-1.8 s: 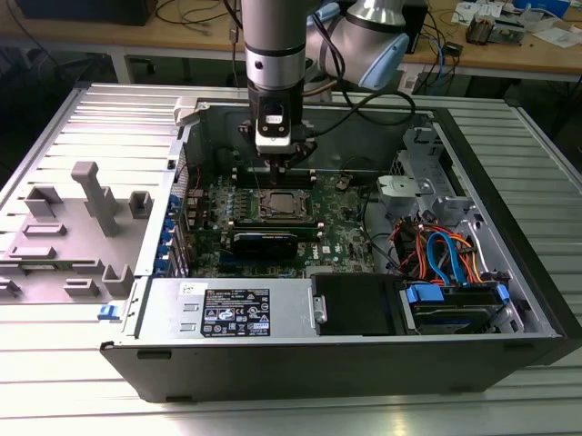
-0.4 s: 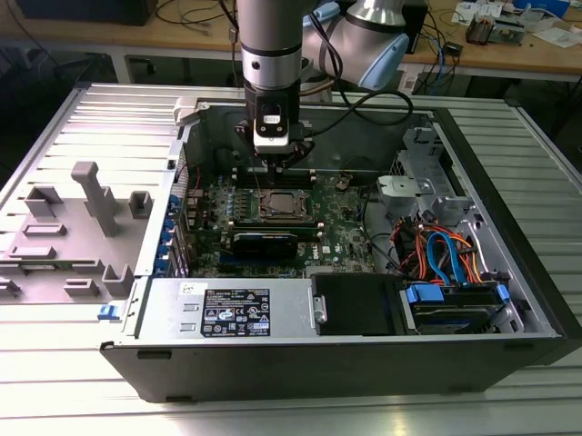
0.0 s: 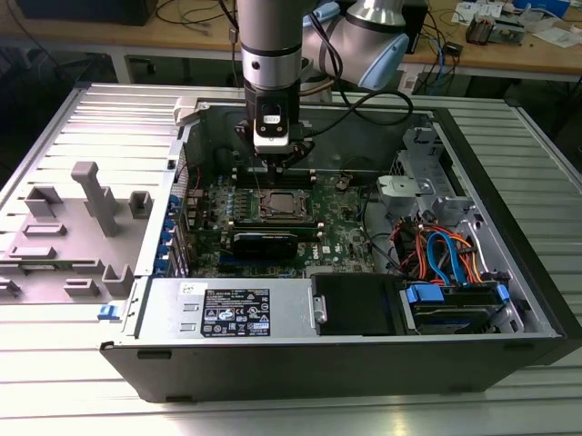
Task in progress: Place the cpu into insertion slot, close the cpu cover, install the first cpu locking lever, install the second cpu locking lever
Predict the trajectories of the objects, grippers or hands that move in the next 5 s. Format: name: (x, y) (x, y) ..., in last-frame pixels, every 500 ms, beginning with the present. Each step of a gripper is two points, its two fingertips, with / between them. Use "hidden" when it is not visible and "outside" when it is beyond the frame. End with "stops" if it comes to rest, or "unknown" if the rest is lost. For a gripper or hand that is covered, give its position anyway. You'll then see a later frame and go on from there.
gripper: (275, 180)/(275, 180) (275, 180)/(275, 180) (275, 180)/(274, 179) (273, 179)/(273, 179) (271, 179)/(271, 179) (271, 178)/(271, 178) (271, 178)/(271, 178) (270, 178)/(270, 178) (263, 177)/(263, 177) (261, 174)/(260, 174) (256, 172)/(256, 172)

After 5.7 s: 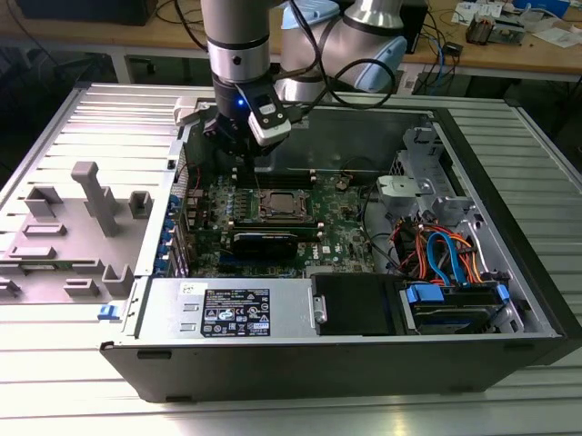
metal CPU locking lever: (256, 179) (256, 179) (256, 179) (256, 179) (256, 179) (256, 179) (257, 178) (258, 178) (259, 177) (267, 179) (275, 180)

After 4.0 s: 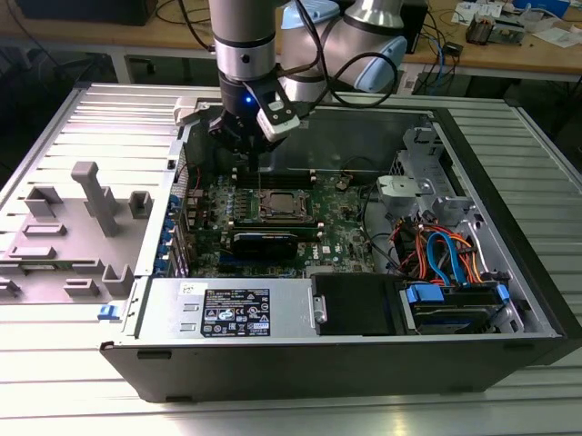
metal CPU locking lever: (259, 177) (267, 179) (275, 180) stops
gripper: (253, 168)/(253, 168) (258, 168)/(258, 168) (259, 168)/(259, 168) (260, 168)/(260, 168) (260, 168)/(260, 168) (269, 171)/(268, 171) (272, 173)/(271, 173) (272, 175)/(272, 175) stops

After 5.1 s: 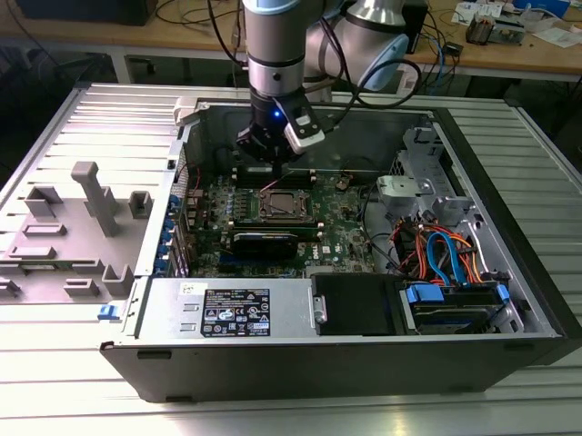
gripper: (277, 176)/(276, 176) (279, 176)/(279, 176) (282, 178)/(281, 178) (285, 179)/(285, 179) (288, 181)/(288, 181) (291, 183)/(291, 183) stops

